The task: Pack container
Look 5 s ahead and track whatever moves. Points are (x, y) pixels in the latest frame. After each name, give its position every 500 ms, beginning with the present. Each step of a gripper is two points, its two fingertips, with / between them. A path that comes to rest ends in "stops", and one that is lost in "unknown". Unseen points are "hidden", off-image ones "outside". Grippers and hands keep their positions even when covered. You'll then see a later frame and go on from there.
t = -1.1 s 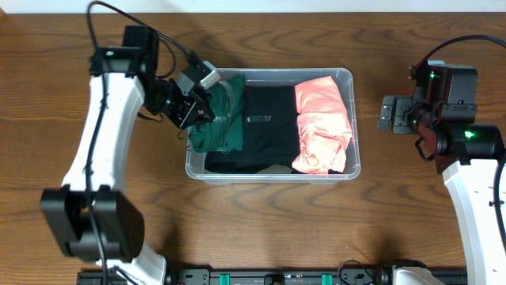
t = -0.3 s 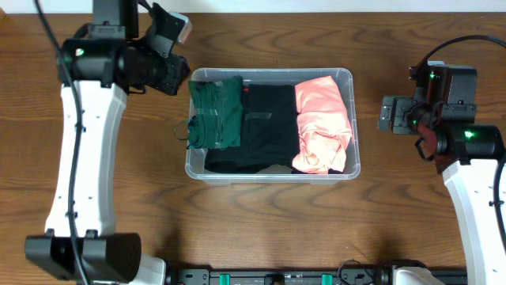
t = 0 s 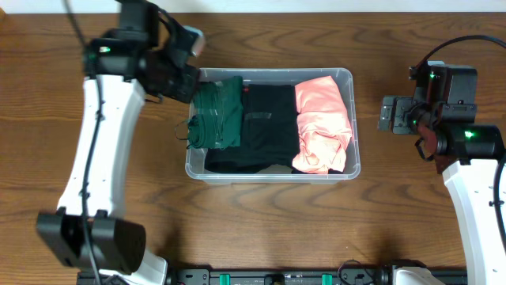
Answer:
robot's left gripper: (199, 91)/(200, 91) (218, 112)/(219, 113) (218, 113)/(219, 113) (186, 92)/(203, 98) (189, 126)/(199, 129) (196, 133)/(206, 135) (186, 124)/(213, 130) (105, 99)/(152, 94) (93, 115)/(141, 107) (103, 178)/(154, 172) (115, 211)/(163, 205)
robot's right gripper: (384, 106)/(432, 108) (384, 107)/(432, 109) (384, 107)/(432, 109) (384, 106)/(432, 108) (385, 105)/(432, 107) (385, 105)/(432, 107) (385, 105)/(432, 107) (380, 83)/(429, 81) (396, 91)/(450, 90) (392, 161)/(445, 162) (381, 198)/(430, 199)

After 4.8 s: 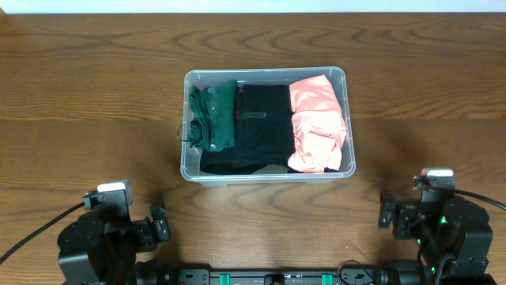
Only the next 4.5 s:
robot's left gripper: (113, 204)/(162, 198) (115, 211)/(163, 205) (115, 211)/(163, 205) (115, 211)/(163, 205) (115, 211)/(163, 205) (116, 210)/(164, 205) (130, 173)/(175, 172) (141, 159)/(183, 160) stops
robot's right gripper: (383, 192)/(432, 193) (383, 200)/(433, 200) (373, 165)/(421, 162) (365, 159)/(411, 156) stops

